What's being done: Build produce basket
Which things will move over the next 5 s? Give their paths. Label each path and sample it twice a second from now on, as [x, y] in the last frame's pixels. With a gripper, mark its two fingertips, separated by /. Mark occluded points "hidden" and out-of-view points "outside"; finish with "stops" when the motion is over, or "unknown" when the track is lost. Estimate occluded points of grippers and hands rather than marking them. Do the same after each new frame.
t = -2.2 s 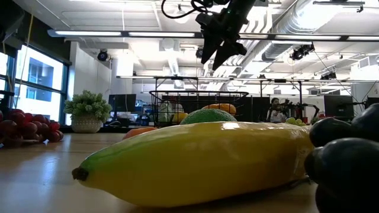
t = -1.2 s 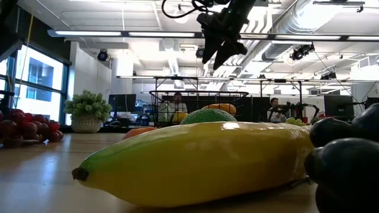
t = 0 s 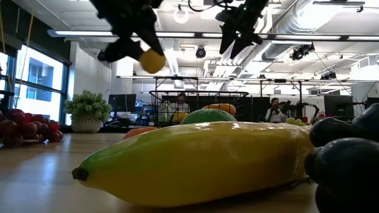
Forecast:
yellow lemon: [152, 61] [168, 62] [170, 64] [172, 83] [171, 94] [171, 114] stops
robot's left gripper: [154, 66]/[162, 57] [168, 62]/[174, 57] [169, 62]/[174, 59] [174, 82]/[178, 81] [173, 90]/[178, 89] [172, 89]/[177, 88] [167, 62]/[171, 60] [152, 55]/[155, 54] stops
robot's right gripper: [221, 55]/[230, 59] [217, 53]/[227, 57] [216, 52]/[225, 57] [215, 51]/[225, 57] [218, 53]/[229, 59] [225, 55]/[238, 60] [243, 62]/[257, 63] [262, 63]/[278, 63] [285, 74]/[298, 73] [314, 96]/[302, 98] [310, 122]/[294, 121]

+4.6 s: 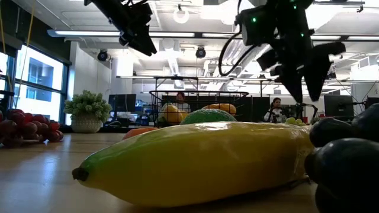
yellow banana: hidden hidden hidden [314, 133] [295, 112] [269, 90] [226, 65] [222, 69] [224, 87] [224, 97] [224, 100]
robot's left gripper: [151, 55]/[156, 53] [151, 56]/[156, 53] [151, 55]/[157, 52] [153, 53]/[159, 50] [151, 53]/[157, 51] [150, 52]/[156, 52] [150, 52]/[156, 52] [149, 52]/[154, 53] [141, 53]/[147, 56] stops
robot's right gripper: [314, 102]/[301, 104] [314, 124]/[296, 124] [321, 139]/[303, 138] [316, 141]/[309, 140] [301, 128]/[299, 129] [249, 89]/[252, 92] [216, 63]/[220, 65] [220, 66]/[224, 67] [220, 88]/[224, 89] [220, 96]/[227, 97] [221, 97]/[232, 98]

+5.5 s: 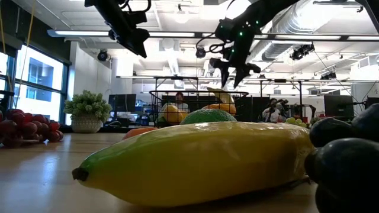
bunch of red grapes: [26, 128] [26, 128] [26, 128] [26, 128] [26, 128] [26, 128] [26, 128] [27, 128] [46, 121] [95, 90] [131, 55]
robot's left gripper: [139, 54]/[146, 57] [138, 65]/[143, 64] [124, 69]/[127, 67] [101, 69]/[109, 64] [70, 62]/[88, 56] [26, 85]/[53, 85] [16, 120]/[46, 122] [20, 140]/[43, 144] [43, 138]/[43, 138] [104, 93]/[104, 93] [140, 58]/[140, 57]
robot's right gripper: [222, 87]/[233, 88] [228, 80]/[238, 80] [231, 70]/[241, 69] [238, 69]/[246, 68] [247, 69]/[251, 67] [246, 69]/[248, 68] [246, 69]/[248, 68] [246, 69]/[248, 68] [246, 69]/[248, 68] [246, 68]/[250, 67] [245, 65]/[252, 64]

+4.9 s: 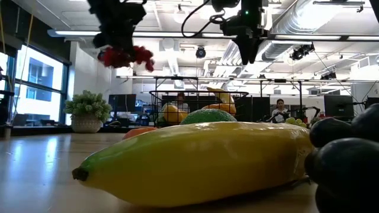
bunch of red grapes: [126, 57] [150, 46] [164, 59] [174, 76] [179, 90] [180, 102] [181, 110] stops
robot's left gripper: [134, 61]/[134, 61] [154, 48]/[155, 48] [169, 56]/[169, 56] [179, 77]/[179, 77] [182, 85]/[182, 88] [178, 86]/[179, 91] [178, 68]/[180, 71] [165, 61]/[168, 61] [158, 63]/[160, 63] stops
robot's right gripper: [245, 65]/[251, 64] [244, 65]/[253, 64] [243, 65]/[252, 64] [239, 65]/[248, 64] [239, 65]/[248, 65] [242, 68]/[251, 68] [246, 67]/[255, 67] [263, 64]/[273, 63] [295, 62]/[310, 63] [341, 59]/[360, 61] [378, 53]/outside

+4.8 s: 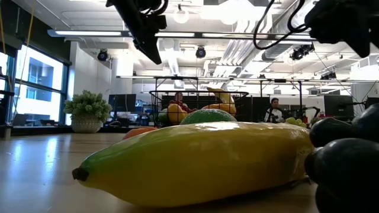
robot's right gripper: [369, 57]/outside outside outside outside outside outside outside outside outside outside [297, 52]/[310, 58]

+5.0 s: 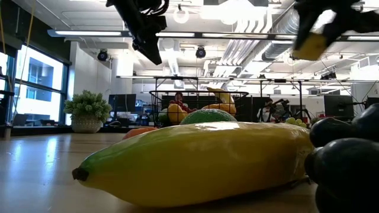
yellow lemon: [310, 47] [252, 42] [212, 50] [199, 79] [194, 96] [191, 109] stops
robot's left gripper: [158, 64]/[160, 63] [156, 64]/[158, 65] [152, 66]/[157, 66] [153, 67]/[159, 64] [150, 68]/[156, 64] [140, 69]/[144, 65] [126, 70]/[127, 66] [106, 64]/[107, 59] [86, 54]/[92, 49] outside/[11, 50] outside
robot's right gripper: [297, 52]/[310, 58] [227, 42]/[235, 49] [200, 46]/[206, 52] [189, 82]/[195, 87] [186, 89]/[193, 97] [188, 81]/[197, 91] [196, 62]/[205, 74] [201, 67]/[211, 77] [214, 80]/[223, 88] stops

